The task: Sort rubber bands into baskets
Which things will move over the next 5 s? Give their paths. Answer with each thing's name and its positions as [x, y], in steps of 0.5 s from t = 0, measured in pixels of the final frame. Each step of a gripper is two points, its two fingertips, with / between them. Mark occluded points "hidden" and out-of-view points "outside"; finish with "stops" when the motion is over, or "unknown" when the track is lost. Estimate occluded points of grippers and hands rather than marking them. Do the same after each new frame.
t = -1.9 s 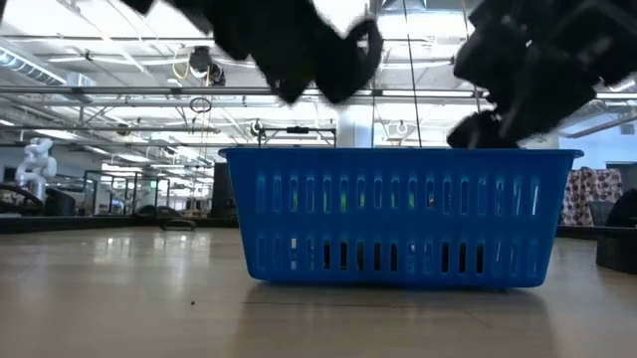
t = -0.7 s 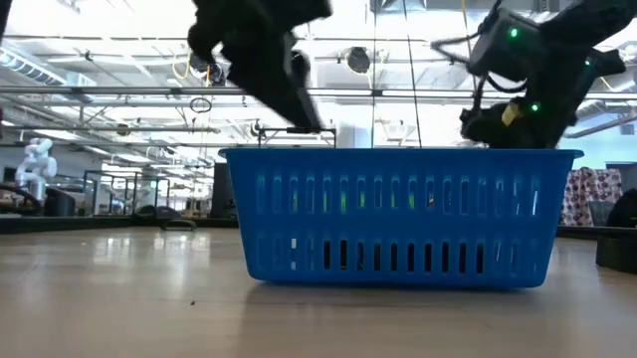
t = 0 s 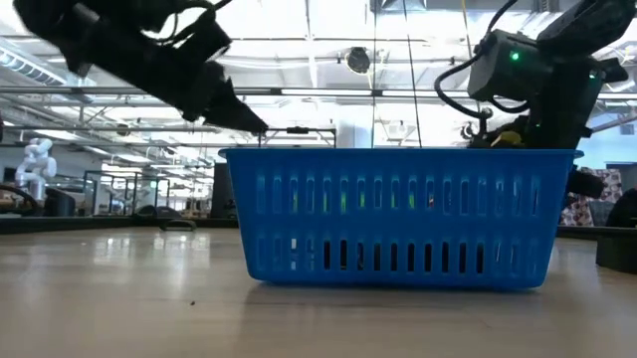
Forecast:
black rubber band: hidden hidden [404, 60] [395, 84] [386, 107] hidden hidden hidden hidden hidden hidden
robot's left gripper: [261, 131]/[266, 132] [245, 144]/[253, 142] [244, 148]/[251, 147] [238, 161]/[243, 163] stops
robot's right gripper: [497, 235]/[518, 238] [496, 233]/[497, 233] [419, 110]/[419, 111] [389, 60]/[389, 60] [365, 125]/[360, 130] [381, 112]/[356, 135] [419, 110]/[419, 117] [460, 196]/[472, 196] [480, 226]/[493, 225] [482, 239]/[494, 238] [463, 210]/[463, 210]

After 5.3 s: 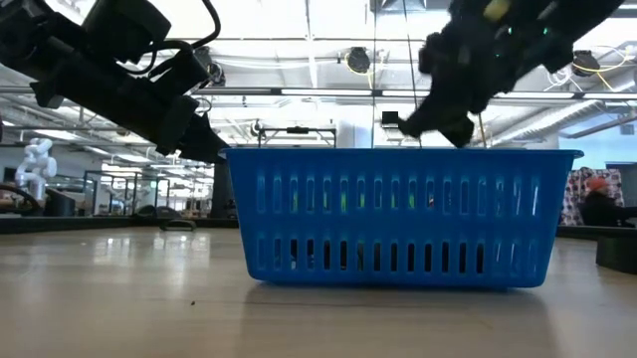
blue plastic basket: [400, 217] [400, 217] [400, 217] [400, 217] [409, 216] [420, 216] stops
black rubber band: [178, 225] [178, 225] [178, 225] [178, 225] [178, 225] [178, 225] [186, 207] [214, 143] [239, 76] [243, 63] [259, 65]
robot's left gripper: [238, 163]/[243, 164] [228, 177]/[233, 179] [192, 178]/[201, 185] [170, 190]/[176, 196] [178, 210]/[177, 218] [181, 224]/[177, 234] [183, 221]/[183, 222] [222, 162]/[222, 161] [239, 64]/[238, 63] [251, 53]/[250, 52] [255, 58]/[253, 57]
robot's right gripper: [406, 139]/[406, 139] [397, 132]/[397, 132] [406, 198]/[402, 198] [422, 192]/[399, 191] [453, 182]/[405, 181] [452, 203]/[410, 198] [443, 196]/[405, 194] [378, 150]/[357, 148] [275, 45]/[273, 47] [252, 16]/[249, 23] [253, 37]/[253, 37]

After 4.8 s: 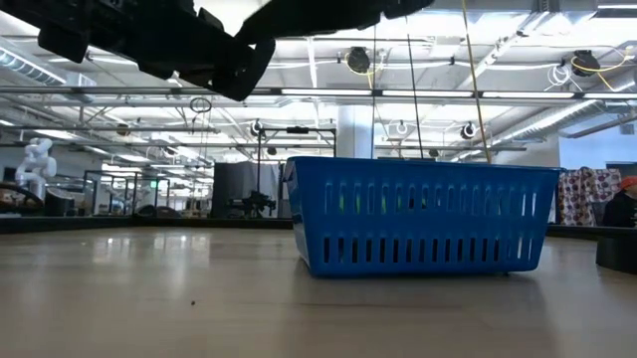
black rubber band: [247, 65] [277, 66] [394, 144] hidden hidden hidden hidden hidden hidden hidden hidden
robot's left gripper: [252, 55]/[250, 54] [263, 77]/[250, 68] [274, 129]/[265, 127] [276, 147]/[273, 145] [273, 150]/[272, 146] [240, 176]/[237, 173] [236, 177]/[230, 177] [233, 181]/[229, 181] [239, 176]/[236, 174] stops
robot's right gripper: [251, 27]/[249, 30] [273, 50]/[272, 50] [397, 143]/[396, 143] [428, 129]/[403, 145] [372, 98]/[367, 99] [354, 191]/[363, 191] [350, 229]/[359, 230] [353, 209]/[354, 209] [347, 166]/[348, 166] [349, 213]/[361, 212] [359, 233]/[363, 232]

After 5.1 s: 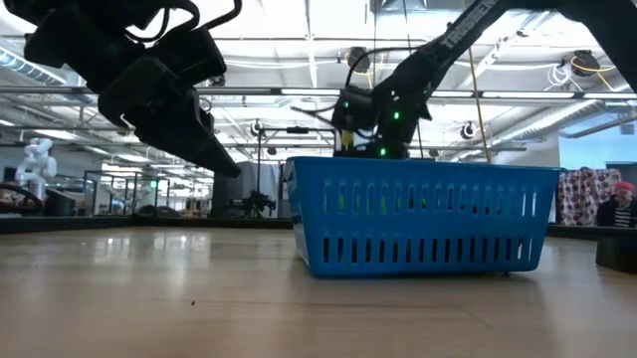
wide black rubber band: hidden hidden hidden hidden hidden hidden [362, 154] [391, 143] [410, 159] [426, 174] [424, 199]
robot's left gripper: [239, 174]/[234, 172] [242, 173]/[233, 177] [245, 176]/[238, 181] [243, 179]/[235, 183] [243, 178]/[236, 181] [241, 181]/[232, 183] [245, 177]/[236, 178] [244, 177]/[236, 177] [243, 179]/[235, 176] [249, 173]/[241, 170] [253, 168]/[245, 165]
robot's right gripper: [360, 230]/[361, 229] [352, 190]/[352, 190] [343, 191]/[351, 192] [339, 221]/[359, 220] [344, 232]/[360, 233] [340, 192]/[340, 192] [357, 164]/[357, 165] [395, 154]/[388, 162] [416, 156]/[404, 170] [441, 168]/[408, 165] [429, 163]/[391, 157]

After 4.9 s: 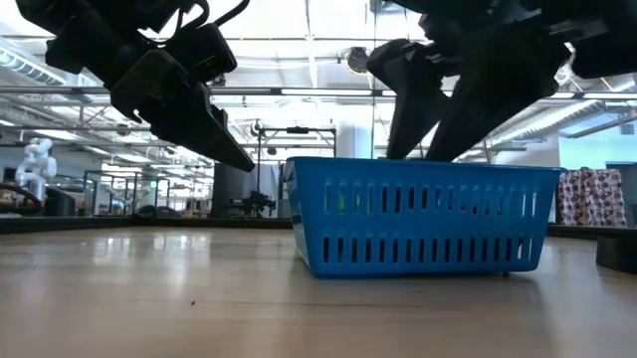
wide black rubber band: [622, 254] [622, 254] [622, 254] [619, 251] [617, 249] [616, 251] [606, 238] [582, 202] [557, 167] [491, 133] [381, 127]
robot's left gripper: [253, 168]/[246, 165] [251, 170]/[244, 167] [251, 170]/[243, 168] [251, 169]/[242, 167] [251, 169]/[242, 167] [251, 170]/[242, 167] [250, 196]/[240, 199] [257, 201]/[248, 205] [267, 182]/[254, 181] [260, 182]/[241, 179] [257, 185]/[238, 180]
robot's right gripper: [432, 165]/[397, 160] [413, 99]/[365, 108] [598, 180]/[546, 177] outside/[586, 231] [610, 226]/[606, 225] [566, 166]/[561, 166] [600, 200]/[563, 205] outside/[596, 266] outside/[635, 262] [458, 120]/[458, 121] [368, 123]/[365, 125]

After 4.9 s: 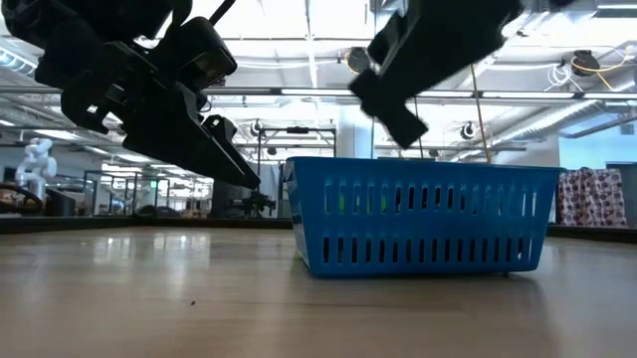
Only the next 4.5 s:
wide black rubber band: [388, 107] [353, 204] stops
robot's left gripper: [257, 185]/[238, 180] [256, 186]/[238, 181] [269, 88]/[258, 79] [237, 72]/[230, 65] [194, 96]/[193, 91] [181, 114]/[180, 102] [179, 129]/[178, 116] stops
robot's right gripper: [372, 106]/[371, 107] [363, 136]/[356, 142] [413, 86]/[400, 89] [473, 58]/[463, 64] [496, 109]/[491, 112] [501, 129]/[497, 132] [491, 129]/[489, 131] [501, 139]/[498, 140] stops

